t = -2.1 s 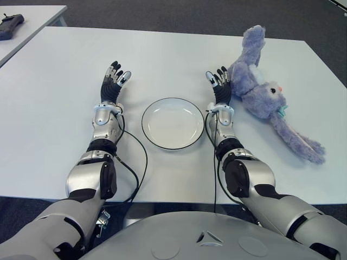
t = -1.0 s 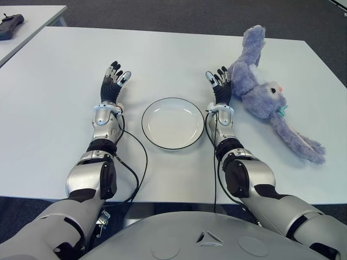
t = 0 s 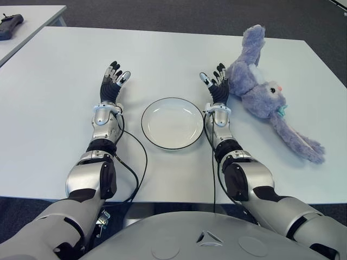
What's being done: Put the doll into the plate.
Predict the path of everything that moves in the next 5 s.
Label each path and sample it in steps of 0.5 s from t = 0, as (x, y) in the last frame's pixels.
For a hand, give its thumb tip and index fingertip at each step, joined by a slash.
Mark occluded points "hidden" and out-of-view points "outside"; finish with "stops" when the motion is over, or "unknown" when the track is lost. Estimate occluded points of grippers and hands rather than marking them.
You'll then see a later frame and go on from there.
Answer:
purple plush rabbit: (265, 94) (265, 94) (265, 94) (265, 95) (267, 95) (269, 96) (269, 96) (269, 96) (269, 96) (271, 96) (273, 96)
right robot hand: (201, 74)/(221, 64) (201, 72)/(222, 58) (202, 70)/(225, 52) (203, 69)/(228, 48) (203, 67)/(230, 43) (204, 65)/(233, 39) (209, 63)/(237, 36) (214, 61)/(243, 34) (220, 59)/(248, 31) (222, 60)/(249, 33) (225, 60)/(249, 36)

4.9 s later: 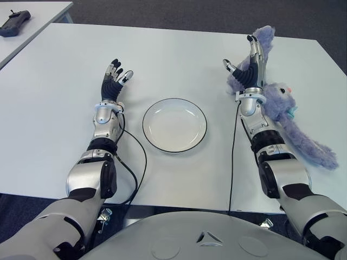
purple plush rabbit: (272, 96) (276, 96) (279, 96) (280, 96) (279, 95) (277, 94) (276, 94) (274, 94) (273, 94) (269, 93) (267, 91)
right robot hand: (224, 60)/(249, 36) (229, 60)/(252, 37) (232, 61)/(254, 39) (235, 60)/(254, 42) (242, 56)/(251, 49) (244, 52)/(248, 54) (244, 51)/(248, 54) (244, 49)/(248, 54) (243, 48)/(248, 53) (241, 44)/(246, 50) (240, 41)/(246, 48)

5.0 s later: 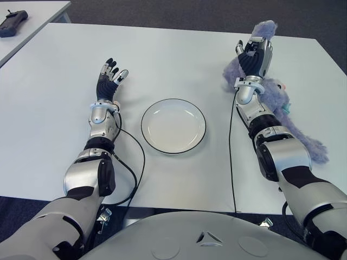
purple plush rabbit: (267, 91) (263, 86) (258, 81) (255, 77) (251, 71) (246, 66) (240, 65) (231, 69) (229, 79) (229, 88) (229, 87)
right robot hand: (240, 41)/(246, 48) (239, 34)/(246, 42) (238, 27)/(246, 35) (237, 22)/(246, 31) (237, 16)/(246, 25) (235, 10)/(244, 20) (233, 8)/(242, 19) (223, 14)/(232, 25) (217, 17)/(227, 28) (213, 19)/(223, 29) (201, 30)/(210, 39)

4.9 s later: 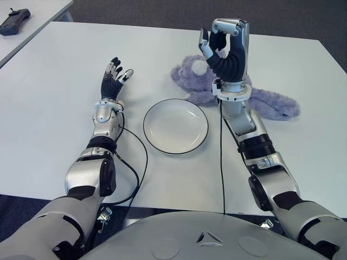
right robot hand: (203, 28)/(212, 37) (192, 38)/(202, 47) (186, 43)/(197, 50) (184, 45)/(193, 46) (180, 55)/(182, 35) (180, 63)/(187, 35) (180, 71)/(191, 35) (184, 73)/(195, 41) (188, 76)/(199, 47) (192, 79)/(203, 53) (195, 78)/(207, 52)

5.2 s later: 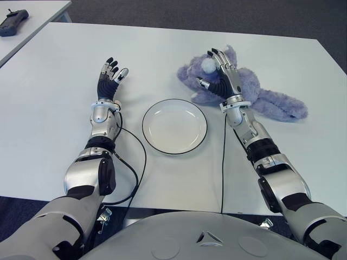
right robot hand: (197, 78)/(208, 52) (200, 75)/(211, 49) (202, 70)/(209, 47) (201, 68)/(203, 52) (199, 70)/(200, 55) (195, 73)/(203, 49) (193, 75)/(206, 45) (197, 73)/(209, 48) (198, 71)/(209, 48) (199, 71)/(208, 49) (203, 68)/(209, 53)

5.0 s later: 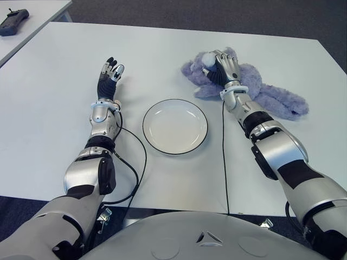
purple plush rabbit: (238, 84) (241, 86) (244, 88) (244, 87) (241, 84) (234, 75) (229, 67) (223, 59) (216, 53) (208, 64) (201, 75)
right robot hand: (203, 68)/(209, 53) (208, 65)/(214, 54) (212, 63)/(218, 55) (213, 61)/(219, 54) (212, 57)/(218, 49) (211, 48)/(218, 39) (210, 41)/(217, 30) (206, 35)/(213, 20) (201, 31)/(208, 11) (191, 47)/(196, 27) (182, 62)/(185, 43)

